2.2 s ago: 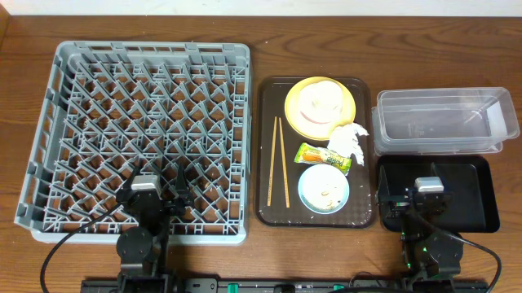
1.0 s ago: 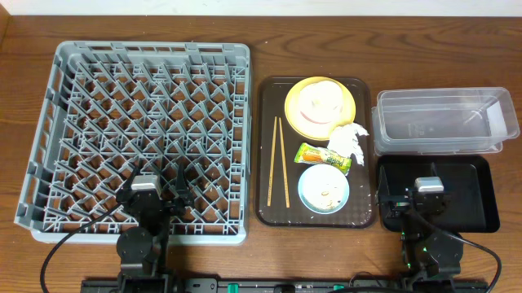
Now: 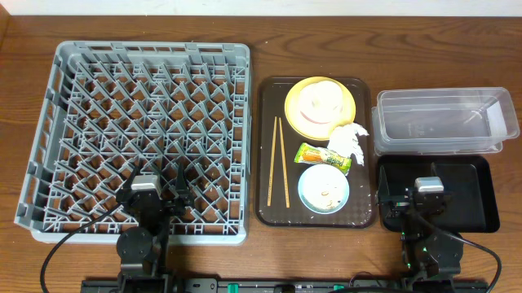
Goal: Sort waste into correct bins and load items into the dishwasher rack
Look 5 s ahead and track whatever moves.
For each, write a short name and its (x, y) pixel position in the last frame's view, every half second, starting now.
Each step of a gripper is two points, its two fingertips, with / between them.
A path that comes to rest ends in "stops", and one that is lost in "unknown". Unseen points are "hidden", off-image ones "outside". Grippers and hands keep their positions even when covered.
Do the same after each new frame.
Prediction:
robot's left gripper: (140, 168)/(180, 165) (140, 168)/(180, 165) (140, 168)/(180, 165) (139, 155)/(183, 159) (171, 110)/(211, 118) (222, 112)/(240, 108) (266, 152)/(267, 152) (287, 151)/(296, 152) (288, 153)/(299, 154) (281, 156)/(290, 157) (281, 158)/(289, 159)

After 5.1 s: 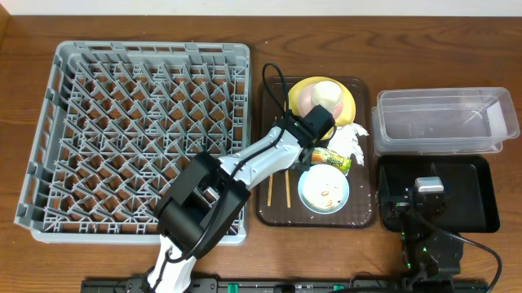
wooden chopstick: (286, 162) (284, 162) (270, 133) (254, 135) (237, 136) (236, 140) (238, 146) stops
robot's left gripper: (282, 158)/(288, 159) (284, 157)/(285, 158) (269, 123)/(270, 123) (234, 116)/(235, 116) (232, 127)/(233, 127) (235, 130)/(238, 130) (227, 131)/(241, 131) (234, 131)/(244, 131) (268, 148)/(268, 148) (274, 149)/(275, 150) (270, 157)/(273, 158)

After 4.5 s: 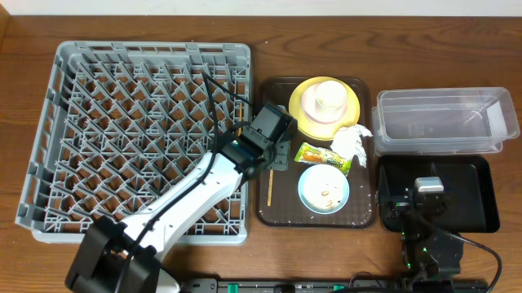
wooden chopstick: (272, 161) (272, 161) (272, 161) (272, 161) (272, 161) (272, 161) (272, 161) (272, 161) (276, 161) (281, 147) (249, 130)
robot's left gripper: (274, 149)/(275, 150) (270, 157)/(273, 158) (270, 154)/(275, 155) (272, 151)/(277, 152) (281, 153)/(288, 155) (278, 154)/(285, 155) (274, 150)/(281, 151) (270, 156)/(279, 157) (275, 157)/(278, 157) (280, 149)/(281, 149) (250, 126)/(251, 126)

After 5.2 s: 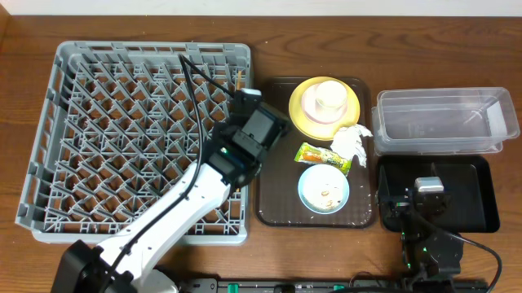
wooden chopstick: (233, 124) (228, 129) (233, 133) (234, 136) (235, 143) stops
robot's left gripper: (233, 123)/(234, 123) (230, 127)/(231, 127) (236, 129)/(238, 129) (237, 128)/(239, 128) (225, 129)/(240, 130) (208, 119)/(229, 116) (146, 152)/(168, 128) (143, 154)/(164, 126) stops
robot's right gripper: (383, 166)/(430, 164) (383, 166)/(430, 164) (383, 166)/(430, 164) (383, 166)/(430, 164) (383, 166)/(430, 164) (383, 166)/(430, 164) (371, 169)/(415, 161) (373, 153)/(417, 147) (330, 93)/(352, 99) (301, 190)/(324, 186) (299, 207)/(312, 202)

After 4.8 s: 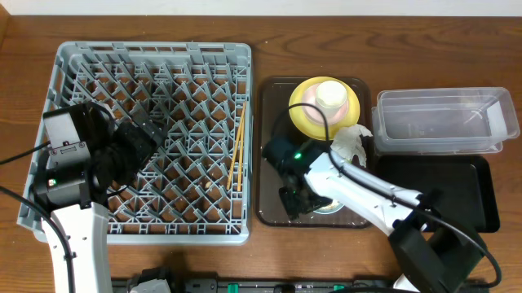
light blue bowl: (323, 189) (330, 193) (357, 191) (413, 181) (440, 175) (436, 172) (445, 174) (447, 167) (436, 160) (365, 153) (305, 166)
rice and food scraps: (325, 191) (331, 196) (358, 193) (414, 186) (440, 186) (432, 195) (432, 208) stops
robot's right gripper: (293, 211)/(314, 203) (310, 208)/(313, 206) (315, 198)/(315, 198) (404, 173)/(404, 173) (428, 161)/(428, 161) (431, 162)/(431, 162) (449, 166)/(449, 166) (454, 162)/(454, 162) (455, 161)/(455, 161) (352, 133)/(352, 133) (281, 174)/(281, 174)

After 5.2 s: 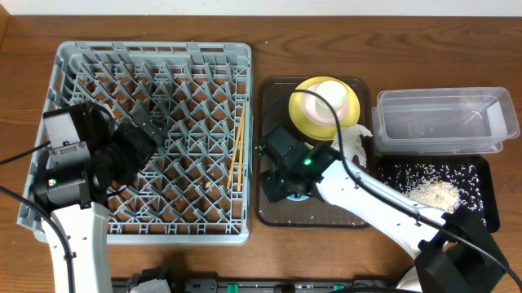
light blue bowl: (295, 176) (287, 179) (280, 181) stops
green and orange snack wrapper: (323, 158) (323, 158) (323, 158) (323, 158) (322, 160) (326, 131) (375, 78) (499, 104) (463, 132) stops
robot's right gripper: (271, 184)/(271, 184) (273, 192)/(281, 189) (303, 162)/(324, 155) (311, 169)/(338, 163) (323, 175)/(336, 172) (329, 185)/(329, 185) (367, 103)/(367, 103) (485, 108)/(485, 108) (467, 95)/(478, 116) (359, 111)/(375, 119) (329, 134)/(354, 134)

